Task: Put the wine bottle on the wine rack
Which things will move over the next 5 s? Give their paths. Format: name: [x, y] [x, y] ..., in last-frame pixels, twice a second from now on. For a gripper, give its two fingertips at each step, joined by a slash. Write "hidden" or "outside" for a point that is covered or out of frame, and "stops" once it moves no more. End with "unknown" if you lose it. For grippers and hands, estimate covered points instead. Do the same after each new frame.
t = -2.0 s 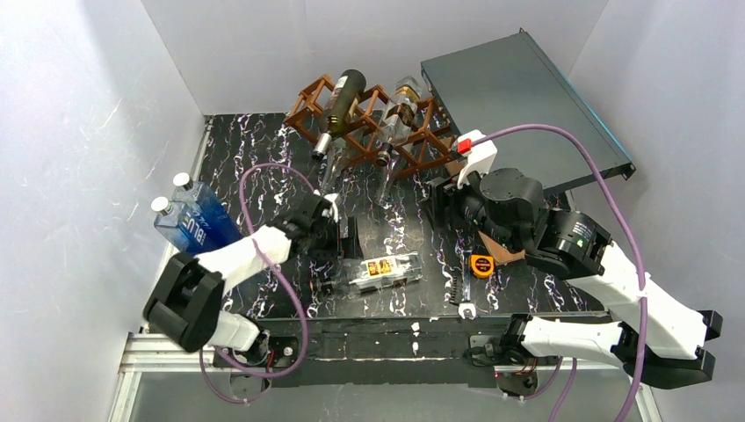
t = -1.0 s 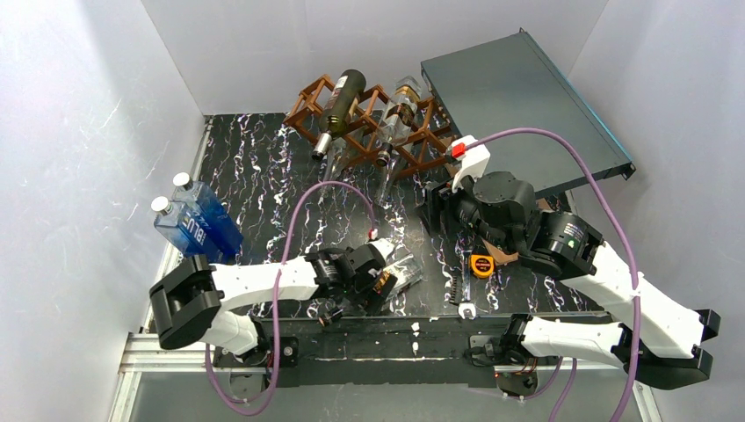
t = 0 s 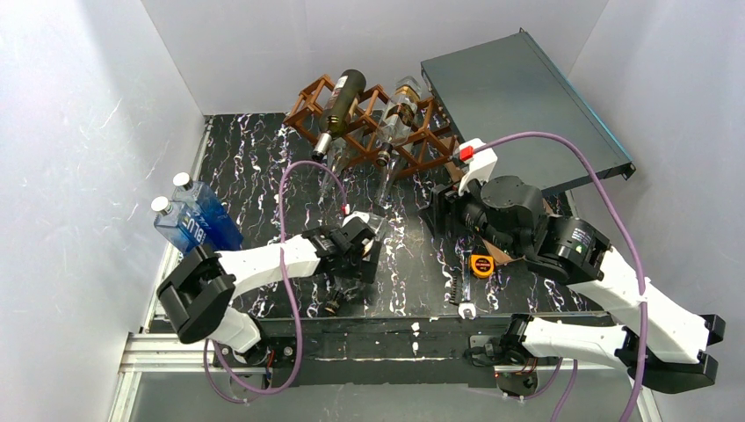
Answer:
clear square bottle with gold label: [361, 256] [360, 252] [360, 253] [350, 254] [350, 243] [354, 246] [363, 247] [366, 243] [365, 247] stops
left gripper: [372, 281]/[343, 270] [360, 304]/[331, 293] [353, 308]/[330, 298] [343, 303]/[326, 297] [333, 283]/[327, 274] [339, 276]/[330, 266] [347, 268]/[339, 256] [352, 269]/[342, 259] [351, 294]/[334, 285] [353, 304]/[333, 297] [359, 306]/[338, 301]

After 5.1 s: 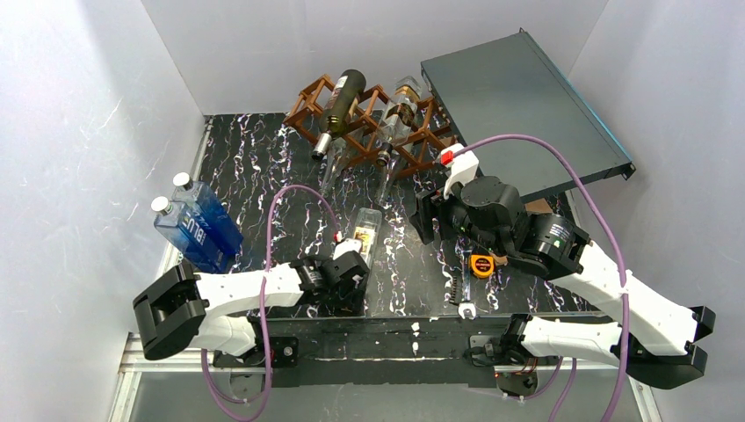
clear square bottle with gold label: [361, 251] [361, 252] [361, 253] [359, 253] [351, 252] [357, 243] [355, 225] [357, 197] [362, 179] [363, 168] [362, 164]
left gripper: [360, 307]/[339, 302] [374, 293]/[342, 286] [376, 278]/[344, 271] [371, 277]/[343, 268] [357, 271]/[342, 255] [359, 259]/[344, 242] [360, 242]/[342, 226] [364, 214]/[344, 200] [368, 199]/[348, 186] [369, 189]/[348, 178] [369, 186]/[348, 174]

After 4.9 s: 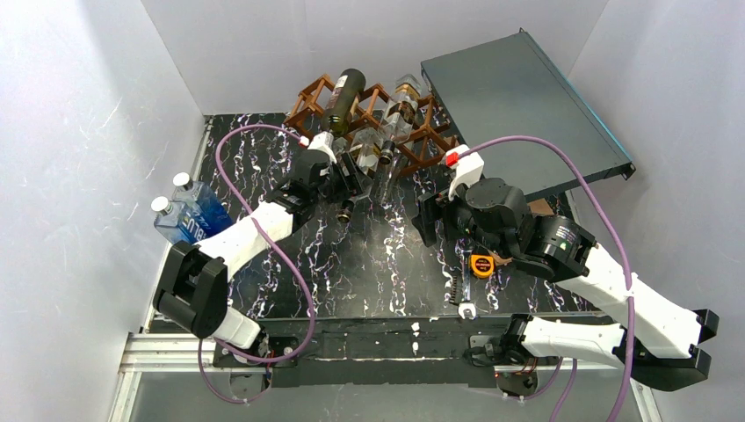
clear square bottle with gold label: [362, 164] [362, 161] [364, 154] [363, 154] [361, 157] [363, 149] [364, 145] stops
left gripper: [369, 187]/[348, 175] [369, 184]/[348, 173] [372, 179]/[349, 170] [372, 182]/[349, 172] [370, 189]/[347, 180] [374, 181]/[349, 174] [375, 176]/[350, 169] stops
right gripper: [426, 246]/[412, 219] [427, 245]/[413, 219] [427, 245]/[413, 219] [427, 245]/[413, 219] [427, 245]/[413, 219] [426, 246]/[412, 220] [427, 245]/[413, 220] [427, 245]/[413, 219] [427, 245]/[413, 219] [427, 245]/[413, 219] [406, 246]/[394, 222]

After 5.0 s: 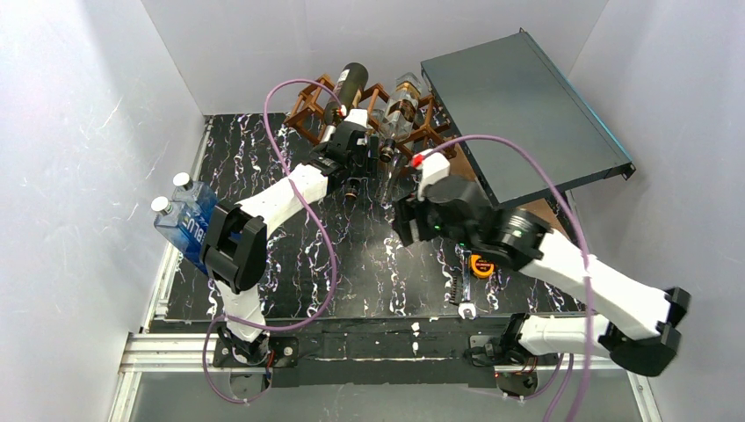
left gripper: [376, 174]/[350, 167] [376, 174]/[350, 167] [375, 174]/[350, 167] [374, 174]/[350, 167] [370, 179]/[348, 172] [360, 187]/[343, 176] [354, 189]/[342, 176] [356, 190]/[343, 176] [354, 184]/[341, 173] [362, 183]/[347, 174] [364, 182]/[349, 173]
right gripper: [405, 246]/[392, 223] [363, 229]/[357, 209] [359, 208]/[353, 196] [361, 205]/[353, 195] stops

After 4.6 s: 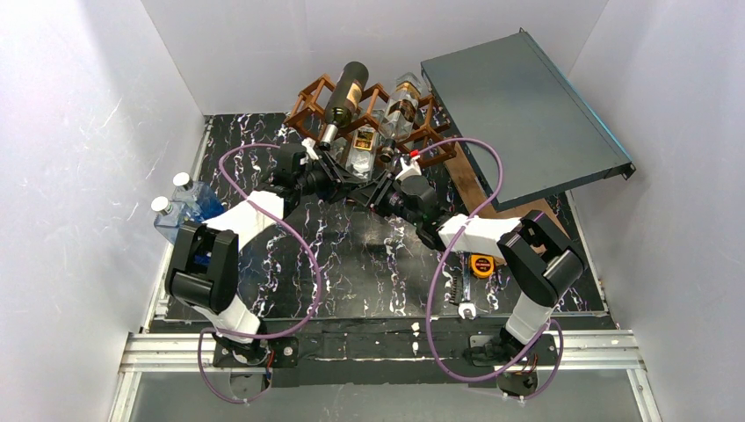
left gripper: [363, 183]/[348, 174] [364, 182]/[349, 172] [365, 180]/[350, 171] [365, 180]/[350, 170] [363, 179]/[349, 170] [357, 175]/[345, 168] [356, 174]/[344, 167] [355, 174]/[343, 167] [356, 173]/[344, 166] [359, 170]/[347, 163] [361, 166]/[348, 160]
right gripper: [362, 204]/[354, 194] [362, 202]/[354, 191] [363, 199]/[355, 189] [366, 201]/[353, 189] [376, 203]/[357, 189] [398, 196]/[380, 176] [413, 193]/[394, 173] stops

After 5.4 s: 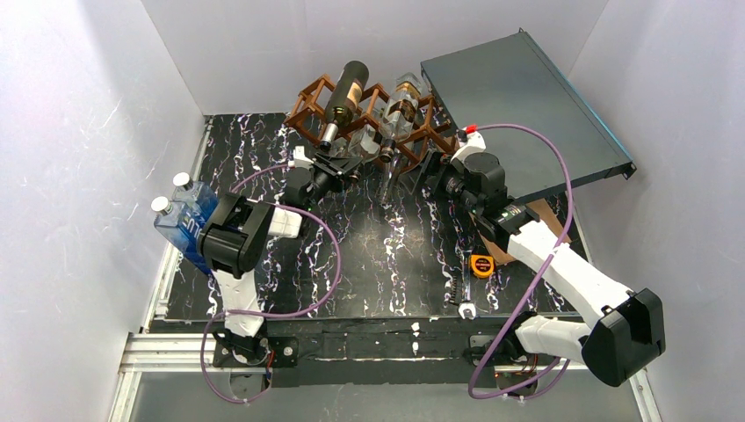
left gripper: [362, 162]/[349, 156] [363, 159]/[350, 153] [363, 155]/[350, 151] [361, 156]/[348, 151] [356, 162]/[342, 155] [350, 186]/[330, 180] [334, 196]/[313, 183] [326, 211]/[303, 193] [279, 200]/[272, 175] [250, 181]/[233, 158] [229, 174]/[215, 152]
right gripper: [418, 195]/[399, 175] [418, 195]/[399, 175] [418, 195]/[399, 176] [419, 197]/[400, 178] [421, 200]/[402, 180] [425, 206]/[409, 189] [430, 210]/[413, 191] stops

